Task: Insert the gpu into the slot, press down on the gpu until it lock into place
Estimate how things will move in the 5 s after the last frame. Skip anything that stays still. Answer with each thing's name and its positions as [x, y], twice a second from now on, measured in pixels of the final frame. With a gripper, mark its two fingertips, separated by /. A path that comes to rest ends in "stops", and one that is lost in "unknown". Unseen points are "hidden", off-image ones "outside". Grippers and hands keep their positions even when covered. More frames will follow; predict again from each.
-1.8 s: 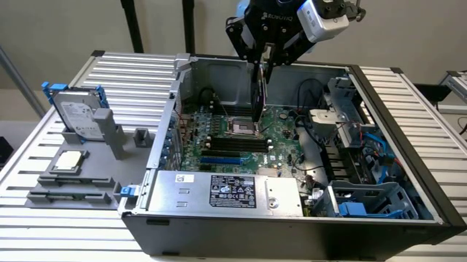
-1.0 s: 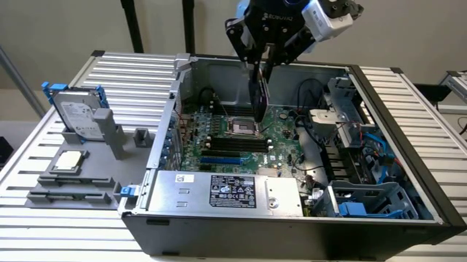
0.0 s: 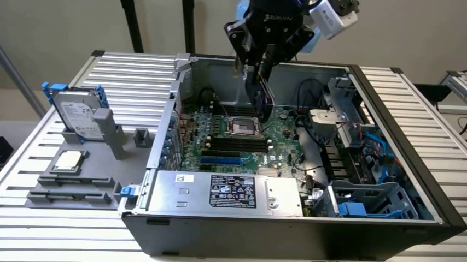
graphics card: [255, 90] [254, 90] [253, 90] [251, 90] [250, 90] [248, 91] [247, 92] [246, 94] [246, 95] [245, 97] [245, 99]
gripper: [261, 78]/[253, 79] [261, 78]/[253, 79] [260, 78]/[252, 80] [259, 79]/[252, 82] [259, 81]/[252, 84] [258, 83]/[252, 86] [257, 85]/[252, 89] [257, 87]/[252, 91] [256, 89]/[252, 93] [256, 91]/[253, 96] [256, 93]/[253, 98]

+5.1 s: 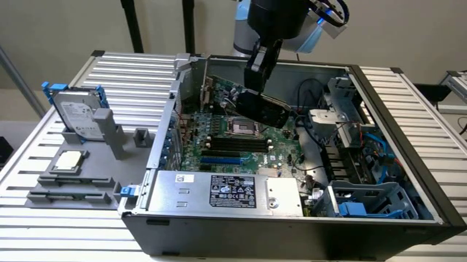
graphics card: [244, 100] [244, 102] [244, 104] [243, 107] [241, 109] [239, 113] [238, 116] [235, 119] [231, 122] [228, 125] [226, 127]
gripper: [256, 94]/[253, 99] [256, 96]/[254, 101] [256, 98]/[255, 103] [254, 98]/[254, 104] [251, 101]/[251, 107] [250, 104]/[250, 110] [250, 107]/[250, 113] [246, 110]/[246, 116] [242, 113]/[242, 119] [237, 116]/[237, 122] [237, 118]/[237, 124]

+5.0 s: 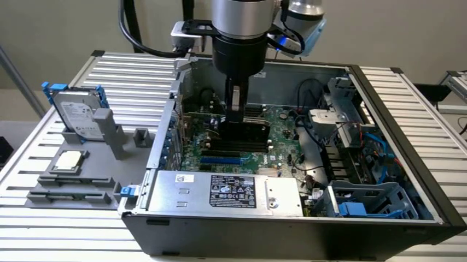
graphics card: [226, 127] [226, 127] [226, 128] [224, 131] [223, 134] [221, 136] [220, 139] [220, 142] stops
gripper: [237, 118]/[237, 124] [237, 118]/[237, 124] [237, 119]/[237, 125] [235, 122]/[235, 128] [234, 125]/[234, 131] [233, 128]/[233, 134] [232, 131]/[232, 137] [232, 134]/[232, 140] stops

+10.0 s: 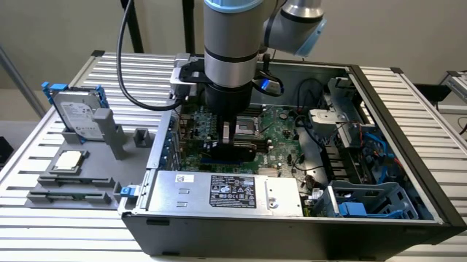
gripper: [229, 142]/[229, 148] [229, 142]/[229, 148] [229, 142]/[229, 148] [229, 143]/[229, 149] [229, 143]/[229, 149] [229, 144]/[229, 150] [229, 144]/[229, 150] [229, 137]/[229, 146] [228, 134]/[228, 141] [226, 136]/[226, 137] [224, 138]/[224, 138]

